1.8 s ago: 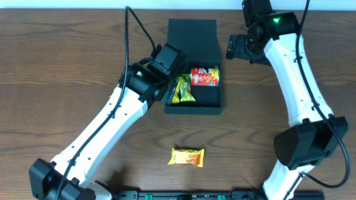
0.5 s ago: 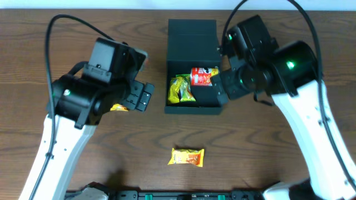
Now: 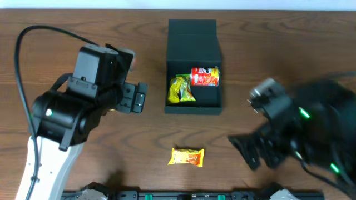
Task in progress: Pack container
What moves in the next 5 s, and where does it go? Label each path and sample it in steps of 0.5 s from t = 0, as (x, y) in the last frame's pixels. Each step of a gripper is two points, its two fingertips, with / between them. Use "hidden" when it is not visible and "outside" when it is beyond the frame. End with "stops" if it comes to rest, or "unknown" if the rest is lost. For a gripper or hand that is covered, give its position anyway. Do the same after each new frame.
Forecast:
left gripper: (131, 93)/(128, 106) (125, 106)/(121, 120) (124, 107)/(121, 121) (124, 108)/(121, 122) (124, 109)/(121, 123) (124, 110)/(121, 124) (123, 110)/(121, 124) (124, 108)/(121, 122) stops
right gripper: (230, 139)/(253, 167) (245, 194)/(261, 199) (228, 182)/(243, 190) (211, 169)/(225, 180) (195, 157)/(208, 171) (198, 155)/(204, 171) (200, 152)/(200, 172) (198, 149)/(197, 169) (197, 149)/(195, 167) (196, 152)/(193, 164) (194, 151)/(191, 162)

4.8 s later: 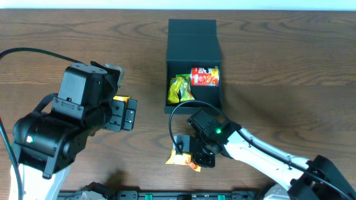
long yellow-orange snack packet: (185, 160) (181, 155) (180, 150) (180, 150) (180, 150) (180, 150) (179, 150) (177, 149) stops
right gripper: (196, 153)/(193, 164) (192, 148)/(189, 158) (189, 142)/(185, 153) (188, 142)/(184, 153) (187, 142)/(184, 155) (184, 143)/(180, 158) (183, 145)/(179, 156) (181, 141)/(175, 151) stops

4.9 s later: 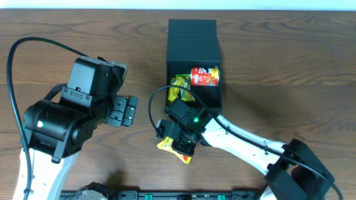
long yellow-orange snack packet: (177, 149) (175, 147) (174, 146) (157, 125) (167, 101) (180, 87) (181, 82) stops
left gripper: (125, 104)/(121, 118) (125, 104)/(121, 118) (125, 104)/(121, 118) (125, 104)/(121, 118) (125, 104)/(121, 118) (125, 104)/(121, 118) (120, 105)/(117, 119) (110, 106)/(108, 121) (99, 108)/(98, 123) (103, 104)/(103, 120) (117, 97)/(117, 114)
right gripper: (182, 143)/(176, 153) (181, 142)/(176, 152) (180, 142)/(175, 152) (164, 122)/(159, 131) (169, 97)/(170, 105) (177, 85)/(184, 90) (184, 84)/(192, 88) (201, 86)/(205, 96) (218, 88)/(218, 103) (225, 95)/(224, 112) (225, 106)/(225, 122)

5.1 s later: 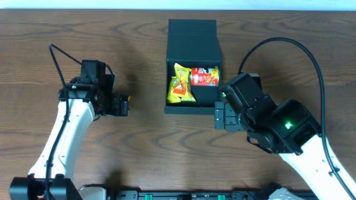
small yellow snack packet: (119, 103) (119, 103) (119, 103) (119, 103) (119, 103) (118, 103) (118, 104) (136, 96) (158, 94) (179, 94) (198, 96)
left gripper: (120, 96)/(120, 113) (121, 95)/(121, 112) (123, 94)/(122, 110) (123, 94)/(122, 110) (123, 94)/(122, 110) (122, 96)/(122, 108) (120, 95)/(122, 107) (138, 91)/(138, 103) (160, 90)/(159, 102) (181, 90)/(180, 103) (200, 92)/(198, 105)
right gripper: (225, 108)/(225, 124) (225, 108)/(225, 125) (225, 108)/(225, 125) (225, 108)/(225, 125) (226, 110)/(226, 126) (226, 110)/(226, 127) (225, 109)/(225, 126) (228, 108)/(227, 125) (232, 109)/(231, 125) (236, 111)/(234, 127) (239, 112)/(237, 128)

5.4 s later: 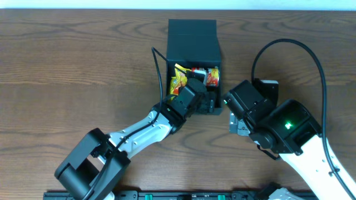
dark green box with hinged lid: (194, 67) (194, 67) (194, 67) (194, 67) (194, 67) (194, 67) (194, 67) (194, 67) (194, 66) (195, 59) (194, 59)
left gripper: (208, 93)/(205, 109) (182, 85)/(180, 102) (155, 85)/(153, 101) (134, 52)/(134, 65) (136, 39)/(135, 45) (151, 49)/(150, 52) (159, 51)/(158, 54) (162, 47)/(161, 50) (168, 47)/(167, 50) (170, 38)/(169, 42) (170, 29)/(169, 33)
right gripper: (239, 112)/(237, 128) (235, 104)/(233, 120) (234, 88)/(230, 101) (253, 65)/(252, 73) (255, 53)/(256, 58) (232, 52)/(233, 55) (224, 52)/(225, 55) (227, 55)/(228, 57) (224, 54)/(225, 57) (224, 47)/(224, 51) (221, 40)/(222, 44)

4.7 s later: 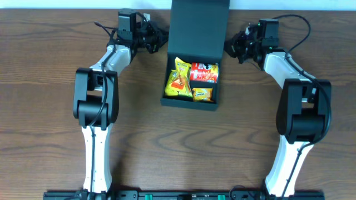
dark green box with hinged lid: (195, 54) (194, 63) (193, 72) (191, 82) (191, 82) (191, 82) (191, 82) (191, 82) (191, 82) (192, 80) (193, 74)
left gripper: (170, 33)/(169, 37) (169, 26)/(169, 30) (169, 19)/(168, 22) (168, 11)/(168, 15) (137, 0)/(136, 1) (104, 7)/(105, 13) (120, 42)/(120, 50) (128, 65)/(127, 72) (148, 73)/(147, 79) (162, 74)/(161, 80) (165, 68)/(164, 74)
right gripper: (224, 43)/(225, 48) (219, 38)/(220, 42) (215, 33)/(215, 36) (210, 27)/(210, 31) (230, 7)/(230, 12) (249, 18)/(248, 24) (268, 70)/(266, 80) (251, 80)/(249, 89) (225, 80)/(223, 88) (219, 76)/(216, 83) (221, 69)/(218, 77)

